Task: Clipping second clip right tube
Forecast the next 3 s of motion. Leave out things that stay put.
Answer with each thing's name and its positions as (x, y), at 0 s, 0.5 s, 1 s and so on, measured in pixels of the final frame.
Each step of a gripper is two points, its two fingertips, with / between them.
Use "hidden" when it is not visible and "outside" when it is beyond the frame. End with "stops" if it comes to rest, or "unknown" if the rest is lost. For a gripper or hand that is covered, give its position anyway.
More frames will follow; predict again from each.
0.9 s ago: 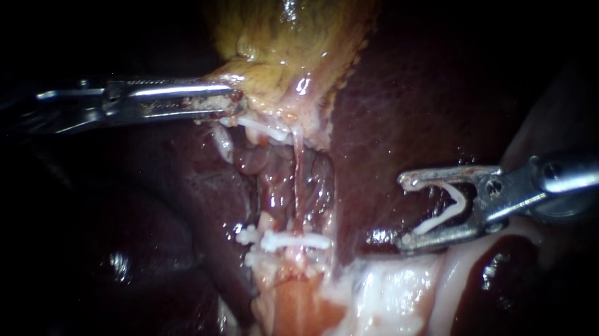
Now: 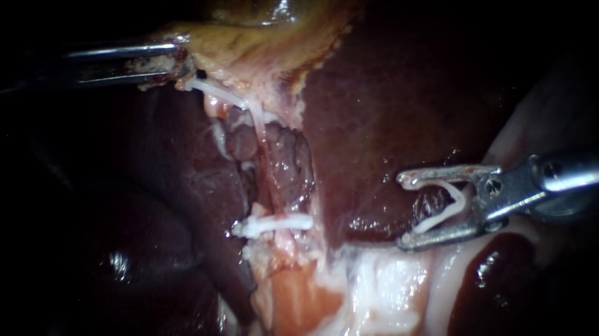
white surgical clip: (441, 204) (414, 199) (362, 203) (310, 207) (275, 220) (269, 236) (269, 238)
right gripper: (399, 177)/(398, 243) (373, 172)/(368, 235) (326, 179)/(319, 238) (280, 187)/(269, 241) (243, 204)/(234, 257) (228, 225)/(225, 277) (226, 231)/(224, 275)

